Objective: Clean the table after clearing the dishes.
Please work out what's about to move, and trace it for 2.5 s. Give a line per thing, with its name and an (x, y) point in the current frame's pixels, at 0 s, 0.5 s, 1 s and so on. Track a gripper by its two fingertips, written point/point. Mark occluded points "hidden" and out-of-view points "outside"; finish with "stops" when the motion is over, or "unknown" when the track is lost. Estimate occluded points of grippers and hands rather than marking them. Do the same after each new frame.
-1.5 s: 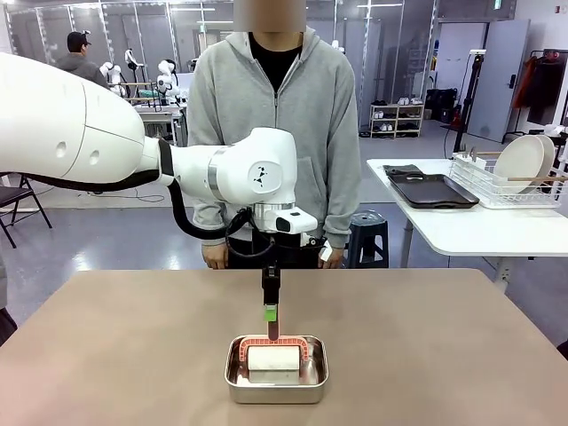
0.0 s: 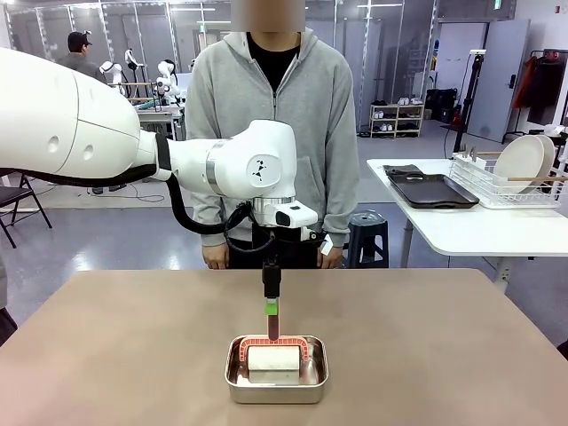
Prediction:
robot's left gripper: (273, 314)/(274, 294) (273, 314)/(274, 294) (264, 282)/(262, 274) (197, 219)/(188, 235) (76, 244)/(72, 270) (3, 245)/(11, 276)

